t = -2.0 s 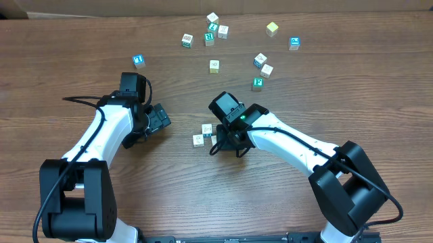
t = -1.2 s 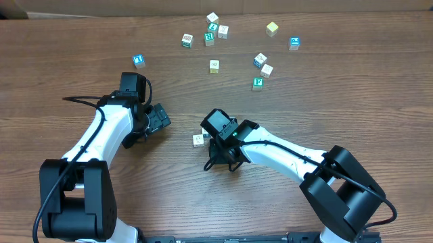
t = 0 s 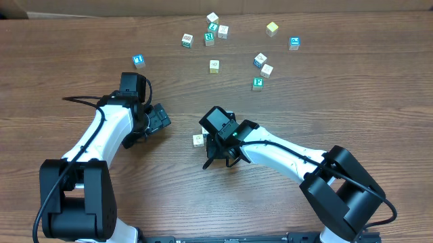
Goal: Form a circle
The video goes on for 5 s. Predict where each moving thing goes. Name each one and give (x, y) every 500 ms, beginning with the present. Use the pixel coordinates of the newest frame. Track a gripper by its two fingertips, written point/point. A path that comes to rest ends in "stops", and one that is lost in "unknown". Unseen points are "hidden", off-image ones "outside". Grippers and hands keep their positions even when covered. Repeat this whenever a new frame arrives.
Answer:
robot's right gripper: (218, 150)/(218, 150) (219, 151)/(220, 151) (220, 150)/(222, 150) (223, 153)/(224, 152) (227, 128)/(229, 128) (241, 52)/(266, 56) (246, 79)/(268, 81) (253, 84)/(264, 85) stops

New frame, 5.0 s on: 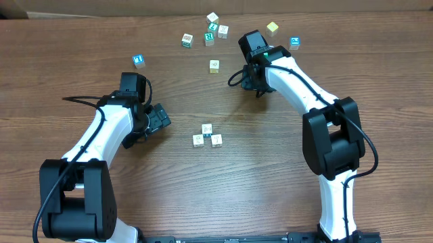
green-topped letter block: hidden hidden hidden hidden hidden hidden (264, 124) (249, 149) (234, 174) hidden hidden
robot's right gripper: (253, 83)/(264, 84) (251, 84)/(265, 86) (253, 86)/(264, 87) (255, 85)/(266, 86) (258, 84)/(265, 85) (273, 72)/(281, 73) (263, 120)/(271, 121) (245, 171)/(253, 171) (230, 185)/(237, 185) (221, 179)/(227, 178) (216, 168)/(222, 167)

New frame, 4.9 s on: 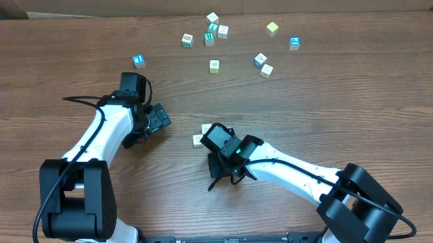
robot's right gripper: (217, 169)/(224, 168) (209, 167)/(215, 166) (206, 165)/(219, 163) (212, 168)/(222, 167) (207, 166)/(217, 166) (202, 167)/(219, 163) (207, 163)/(216, 160) (208, 160)/(215, 159) (208, 158)/(215, 157) (204, 159)/(219, 156) (204, 154)/(218, 151)

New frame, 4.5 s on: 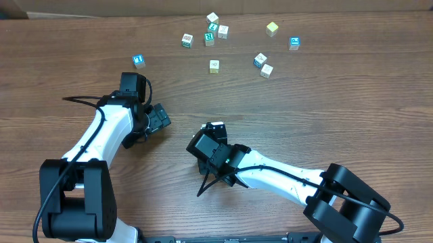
robot's right gripper: (204, 159)/(219, 156) (204, 154)/(218, 151) (211, 159)/(211, 159) (215, 173)/(215, 173) (212, 171)/(212, 171) (210, 166)/(210, 166) (212, 163)/(212, 163) (215, 163)/(215, 163) (213, 162)/(213, 162) stops

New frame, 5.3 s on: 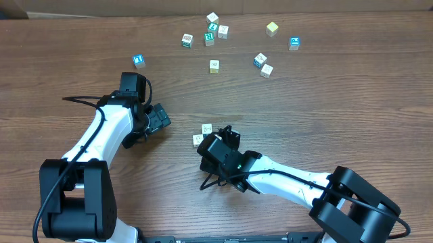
robot's right gripper: (210, 161)/(210, 161) (212, 163)/(212, 163) (214, 163)/(214, 163) (215, 160)/(215, 160) (214, 161)/(214, 161) (214, 161)/(214, 161) (230, 159)/(230, 159) (234, 157)/(234, 157) (234, 155)/(236, 156) (223, 152)/(248, 158) (229, 153)/(242, 156)

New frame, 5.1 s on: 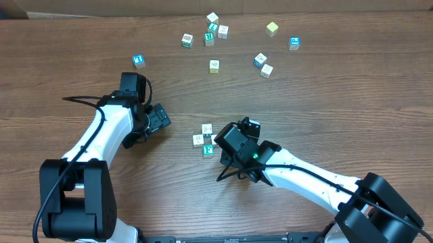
robot's left gripper: (136, 139)/(163, 123) (136, 139)/(163, 123) (136, 139)/(163, 123) (136, 139)/(163, 123) (136, 139)/(163, 123) (136, 139)/(163, 123) (136, 139)/(163, 123) (136, 139)/(163, 123) (123, 118)/(152, 100) (137, 101)/(164, 87) (139, 124)/(165, 113)
robot's right gripper: (234, 153)/(235, 154) (231, 132)/(231, 132) (228, 129)/(229, 129) (243, 128)/(243, 128) (265, 110)/(292, 125) stops

